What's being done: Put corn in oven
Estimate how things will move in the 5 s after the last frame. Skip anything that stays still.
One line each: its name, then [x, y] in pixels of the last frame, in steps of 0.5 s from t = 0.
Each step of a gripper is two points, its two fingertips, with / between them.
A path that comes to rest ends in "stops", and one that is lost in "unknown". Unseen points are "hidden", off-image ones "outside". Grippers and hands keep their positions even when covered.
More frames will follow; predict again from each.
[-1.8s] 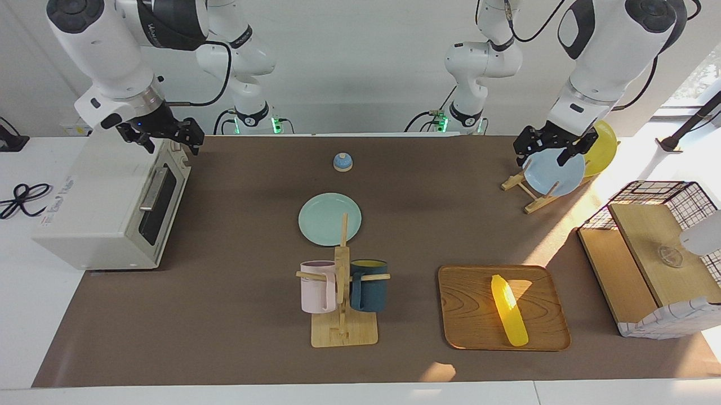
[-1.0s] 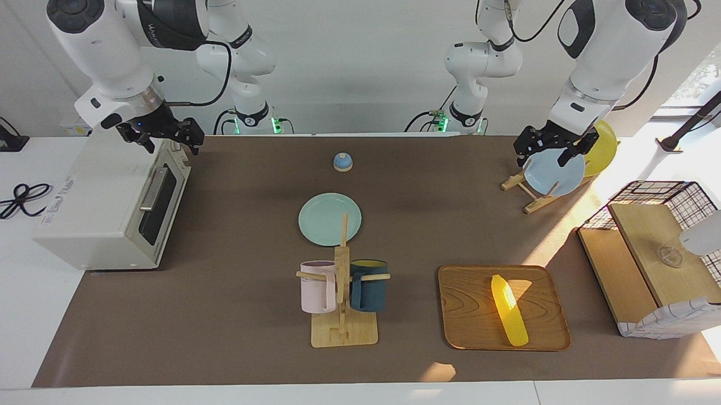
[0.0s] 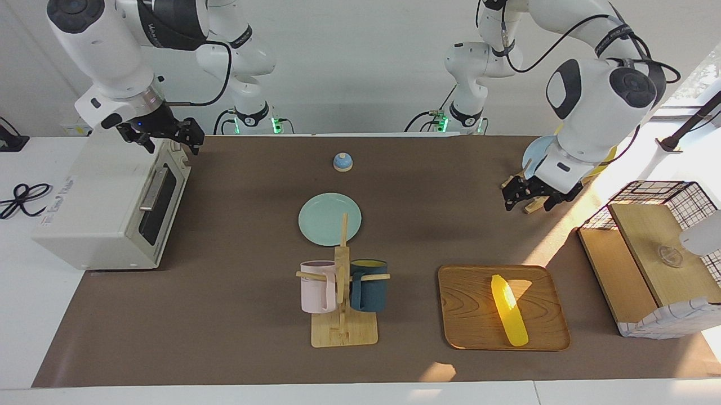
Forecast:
yellow corn cob: [508, 309] [508, 309] [508, 309] [508, 309] [508, 309] [507, 309] [510, 292] [496, 245] [442, 202] [382, 184] [353, 192]
robot's left gripper: [511, 207]/[547, 207] [497, 254]/[532, 254] [492, 293]/[526, 293] [494, 305]/[527, 305] [495, 312]/[529, 314] [502, 314]/[521, 316] [500, 301]/[519, 303] [485, 242]/[505, 243] [427, 194]/[446, 195] [363, 186]/[380, 186] [337, 199]/[354, 200]
robot's right gripper: [153, 150]/[194, 152] [153, 150]/[194, 152] [153, 150]/[194, 152] [153, 150]/[194, 152] [153, 150]/[194, 152] [153, 150]/[194, 152] [157, 150]/[197, 152] [157, 158]/[195, 159] [165, 172]/[174, 172] [159, 180]/[159, 180] [157, 183]/[157, 183]

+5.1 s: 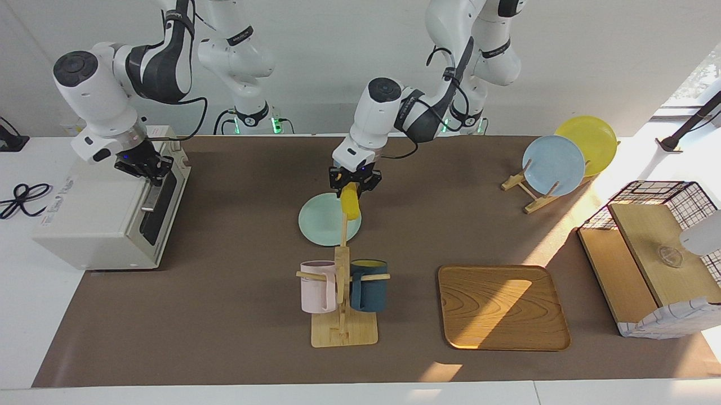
yellow corn cob: [350, 195] [335, 212] [333, 217] [330, 218] [329, 218] [329, 218] [329, 218] [339, 215] [342, 214] [331, 212] [325, 214]
oven door with glass window: [160, 204] [165, 205] [181, 210] [188, 215] [194, 219] stops
robot's left gripper: [333, 203]/[349, 203] [322, 216]/[339, 217] [322, 217]/[339, 218] [317, 215]/[346, 217] [330, 220]/[359, 222] [398, 221]/[430, 224] [471, 214]/[506, 219] [510, 178]/[549, 180] [515, 159]/[556, 161] [515, 159]/[555, 160] [522, 159]/[561, 160]
robot's right gripper: [159, 183]/[159, 183] [177, 187]/[177, 187] [209, 200]/[209, 200] [225, 214]/[225, 214] [232, 223]/[232, 223] [253, 224]/[266, 223] [339, 216]/[352, 216] [361, 220]/[374, 220] [364, 222]/[366, 222] [353, 224]/[368, 224] [354, 225]/[357, 225]

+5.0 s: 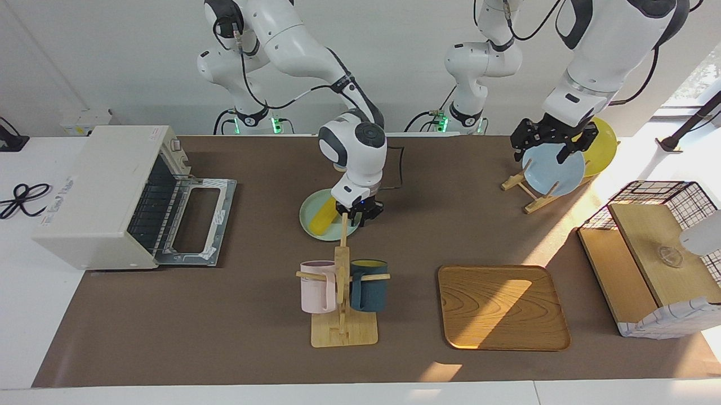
yellow corn cob: [327, 213] [307, 230] [262, 226] [214, 223] [168, 223] [157, 222] [150, 219] [151, 219] [156, 216] stops
pale green plate: [330, 215] [308, 230] [265, 224] [218, 221] [175, 221] [164, 220] [156, 215] stops
robot's right gripper: [354, 225]/[358, 225] [338, 230]/[339, 230] [296, 221]/[297, 221] [252, 211]/[252, 211] [208, 215]/[209, 215] [197, 215]/[197, 215] [187, 211]/[188, 211] [186, 210]/[197, 210] [219, 218]/[220, 218] [237, 229]/[238, 229] [234, 226]/[235, 226]

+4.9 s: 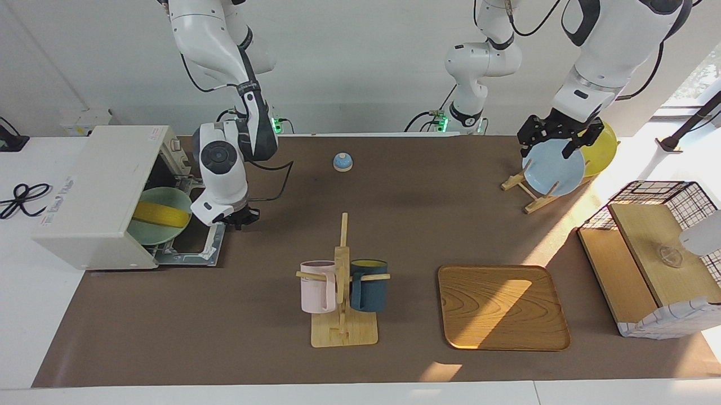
yellow corn cob: [159, 214] [158, 214] [150, 212] [136, 211] stops
pale green plate: [158, 216] [157, 216] [149, 214] [135, 211] stops
oven door with glass window: [196, 222] [196, 221] [190, 215] [170, 206] [165, 205] stops
robot's right gripper: [236, 227]/[237, 227] [227, 226]/[228, 226] [219, 217]/[220, 217] [180, 200]/[180, 200] [153, 195]/[156, 195] [147, 189]/[174, 188] [138, 160]/[181, 158] [139, 156]/[182, 154] [144, 151]/[185, 150] stops

